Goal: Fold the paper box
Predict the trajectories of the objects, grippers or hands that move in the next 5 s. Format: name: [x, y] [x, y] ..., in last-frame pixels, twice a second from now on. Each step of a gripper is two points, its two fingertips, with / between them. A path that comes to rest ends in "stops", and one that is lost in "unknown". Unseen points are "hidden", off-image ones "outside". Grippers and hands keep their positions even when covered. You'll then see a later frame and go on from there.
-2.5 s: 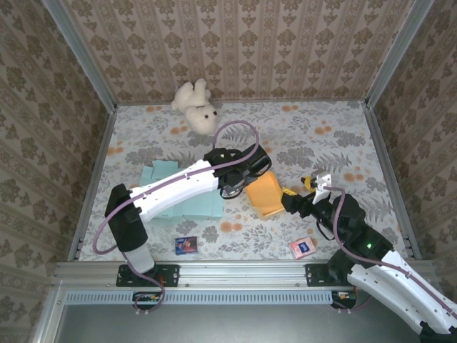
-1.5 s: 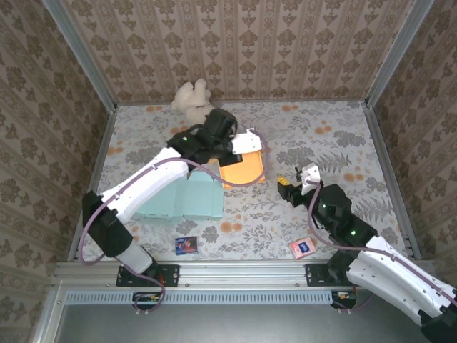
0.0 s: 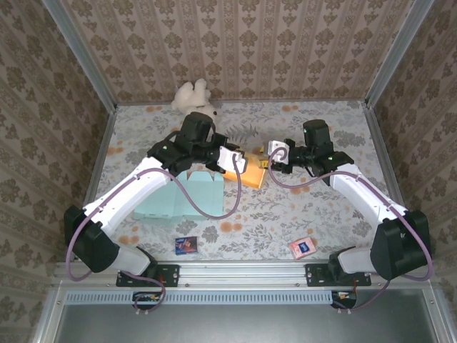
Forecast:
orange paper box: [245, 169] [245, 174] [245, 178] [243, 177] [242, 177] [243, 178] [244, 180] [246, 184] [245, 189] [245, 193] [244, 195]
robot's left gripper: [241, 154]/[241, 154] [246, 159]/[246, 159] [247, 161]/[247, 161] [244, 153]/[244, 161] [185, 104]/[201, 103] [207, 148]/[220, 138] [216, 163]/[228, 153] [225, 168]/[238, 159] [227, 172]/[239, 165] [225, 177]/[234, 171] [224, 179]/[233, 173]
robot's right gripper: [260, 161]/[261, 152] [259, 167]/[259, 160] [260, 165]/[260, 164] [258, 165]/[258, 164] [260, 168]/[260, 167] [259, 167]/[259, 167] [262, 171]/[262, 170] [263, 172]/[263, 171] [265, 180]/[265, 175] [272, 177]/[273, 164] [274, 150]/[285, 146]

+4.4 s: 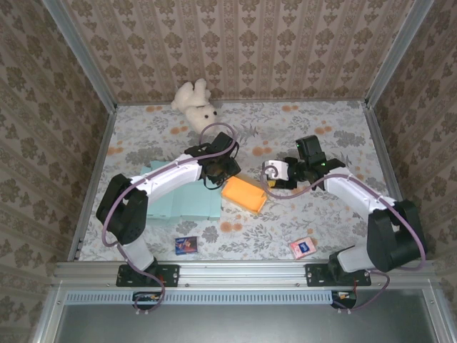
orange paper box: [245, 193] [244, 194] [243, 196] [239, 202] [239, 204] [241, 204] [243, 202] stops
robot's left gripper: [225, 177]/[234, 171] [224, 179]/[233, 173] [223, 181]/[231, 176] [207, 194]/[219, 188] [205, 203]/[217, 197] [204, 204]/[217, 198] [206, 202]/[222, 195] [210, 206]/[232, 194] [216, 207]/[237, 192] stops
robot's right gripper: [268, 182]/[268, 171] [277, 155]/[285, 147] [258, 184]/[269, 182] [264, 193]/[276, 191] [257, 196]/[269, 193] [259, 201]/[272, 198] stops

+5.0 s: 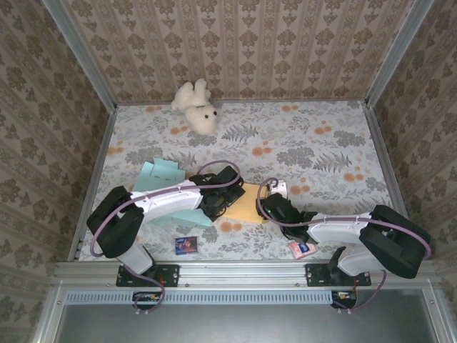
robot's right gripper: [260, 199]/[273, 198] [260, 200]/[273, 198] [260, 199]/[273, 198] [263, 199]/[276, 198] [266, 208]/[278, 206] [261, 215]/[272, 214] [258, 217]/[267, 216] [257, 218]/[265, 216] [257, 218]/[264, 216] [257, 216]/[265, 213] [258, 213]/[266, 210]

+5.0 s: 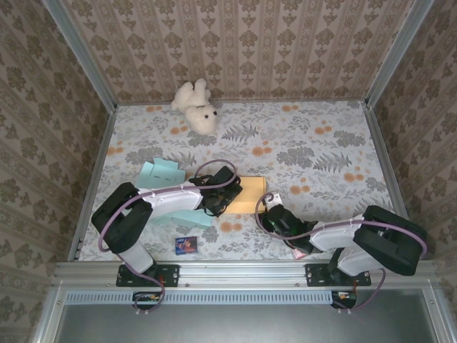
orange paper box: [244, 195] [246, 192] [247, 189] [249, 187] [249, 195] stops
robot's left gripper: [221, 208]/[235, 192] [222, 207]/[235, 192] [226, 203]/[239, 188] [228, 201]/[242, 187] [223, 211]/[242, 198] [220, 180]/[242, 176] [227, 170]/[246, 172] [236, 177]/[254, 180] [245, 180]/[262, 183] [242, 180]/[260, 183] [230, 180]/[248, 180]
robot's right gripper: [258, 213]/[265, 210] [257, 211]/[266, 207] [259, 202]/[269, 199] [263, 197]/[273, 195] [267, 192]/[277, 191] [274, 189]/[274, 189] [274, 193]/[275, 193] [272, 190]/[272, 191] [270, 189]/[270, 189] [270, 188]/[270, 188] [273, 192]/[273, 192]

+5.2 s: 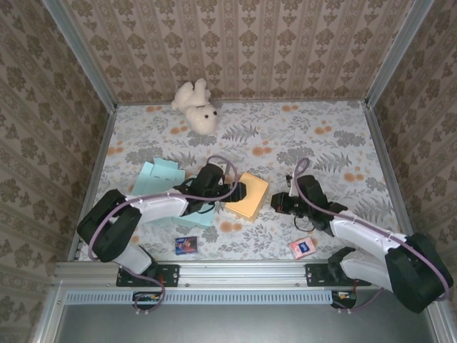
orange paper box: [247, 197] [248, 197] [250, 197] [253, 197] [256, 195] stops
robot's left gripper: [225, 189]/[243, 189] [225, 200]/[243, 201] [230, 202]/[249, 205] [236, 206]/[256, 209] [237, 205]/[257, 208] [233, 191]/[251, 191] [231, 176]/[250, 176] [244, 177]/[262, 178] [246, 174]/[265, 175] [222, 194]/[242, 188] [226, 206]/[242, 197]
robot's right gripper: [270, 200]/[271, 200] [263, 223]/[263, 223] [256, 221]/[256, 221] [261, 220]/[261, 220] [263, 220]/[263, 220] [259, 212]/[259, 212] [284, 196]/[284, 196] [274, 194]/[275, 194] [275, 189]/[280, 191] [274, 175]/[290, 176] [264, 180]/[278, 179]

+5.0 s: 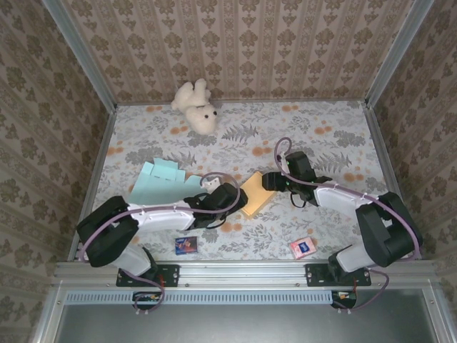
orange paper box: [256, 194] [258, 191] [263, 182] [274, 165] [286, 154] [292, 150] [293, 152] [291, 153] [287, 153] stops
robot's left gripper: [225, 205]/[241, 196] [234, 202]/[248, 194] [240, 193]/[255, 186] [254, 163]/[269, 157] [267, 146]/[281, 141] [273, 144]/[286, 140] [272, 147]/[285, 142] [254, 155]/[268, 150] [197, 165]/[212, 158] [139, 188]/[152, 173] [130, 222]/[140, 204]
robot's right gripper: [265, 180]/[279, 179] [263, 184]/[275, 184] [269, 176]/[280, 176] [284, 159]/[296, 161] [296, 156]/[306, 160] [303, 152]/[313, 158] [304, 150]/[314, 157] [307, 147]/[318, 154] [267, 159]/[280, 159] [240, 177]/[251, 172] [230, 193]/[241, 186]

